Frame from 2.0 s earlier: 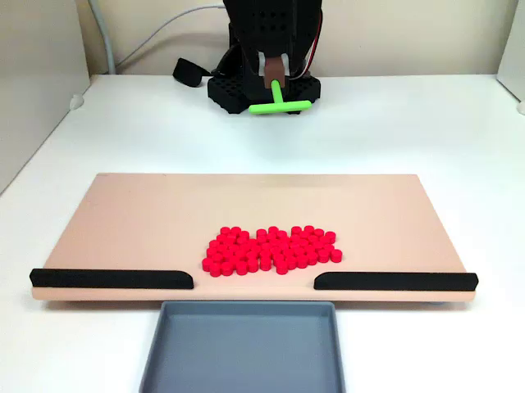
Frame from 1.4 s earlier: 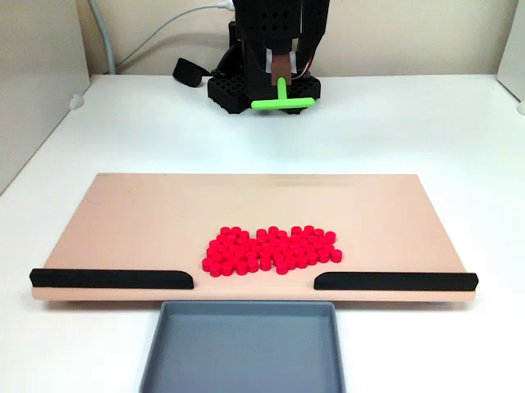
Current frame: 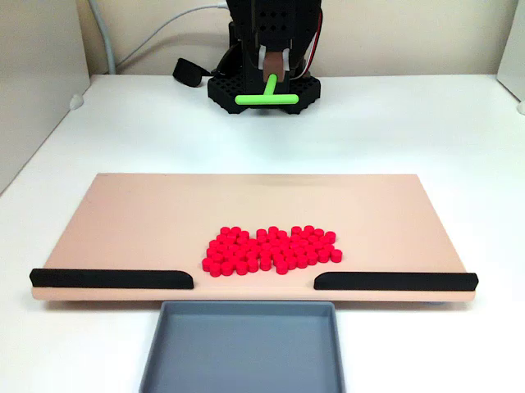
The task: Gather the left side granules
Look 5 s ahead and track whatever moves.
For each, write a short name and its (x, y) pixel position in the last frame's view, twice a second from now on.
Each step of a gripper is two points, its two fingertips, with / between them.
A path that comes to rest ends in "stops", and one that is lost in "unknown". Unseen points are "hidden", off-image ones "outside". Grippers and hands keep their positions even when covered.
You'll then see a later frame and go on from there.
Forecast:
green T-shaped pusher with brown handle: (270, 83) (284, 90) (299, 99) (322, 127) (355, 140) (371, 163) (387, 186) (400, 206) (399, 217) (399, 227) (397, 237)
gripper: (262, 66)/(275, 66) (274, 67)/(286, 69) (310, 79)/(321, 82) (346, 108)/(354, 113) (388, 124)/(394, 130) (431, 144)/(437, 150) (445, 169)/(451, 176) (437, 192)/(442, 200) (440, 202)/(445, 210) (438, 218)/(442, 226) (434, 225)/(438, 234)

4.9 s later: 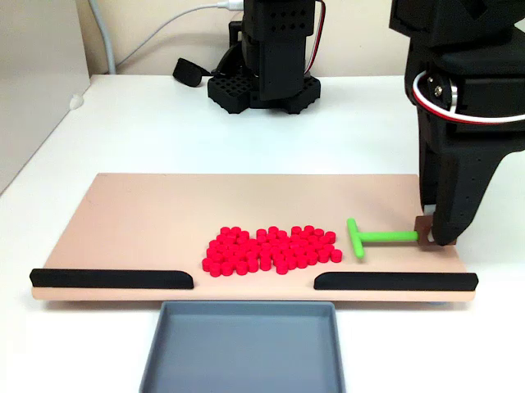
green T-shaped pusher with brown handle: (398, 236) (394, 240) (390, 243) (386, 243) (378, 245) (368, 246) (361, 248) (357, 248) (354, 249) (358, 248) (391, 220)
pile of red granules: (269, 250) (269, 250) (269, 250) (269, 250) (267, 250) (264, 250) (261, 250) stops
gripper: (434, 225)/(438, 234) (430, 230)/(434, 239) (423, 234)/(426, 243) (420, 234)/(424, 244) (410, 237)/(413, 246) (402, 238)/(405, 248) (390, 241)/(392, 250) (386, 241)/(388, 251) (385, 241)/(388, 250) (387, 241)/(389, 250) (428, 224)/(433, 233)

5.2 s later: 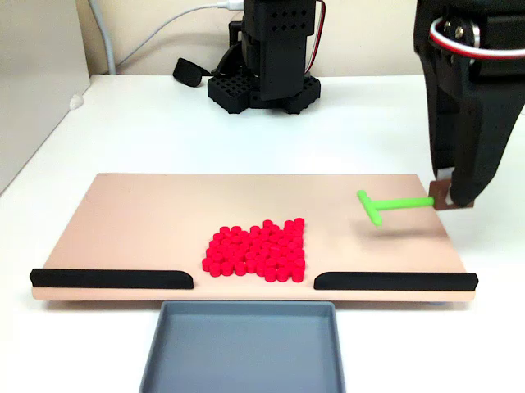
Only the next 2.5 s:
green T-shaped pusher with brown handle: (412, 202) (344, 109) (292, 97) (240, 85) (244, 93) (249, 101)
gripper: (450, 191)/(456, 199) (367, 93)/(379, 96) (255, 68)/(268, 68) (229, 70)/(243, 70) (233, 80)/(247, 80) (239, 85)/(253, 85)

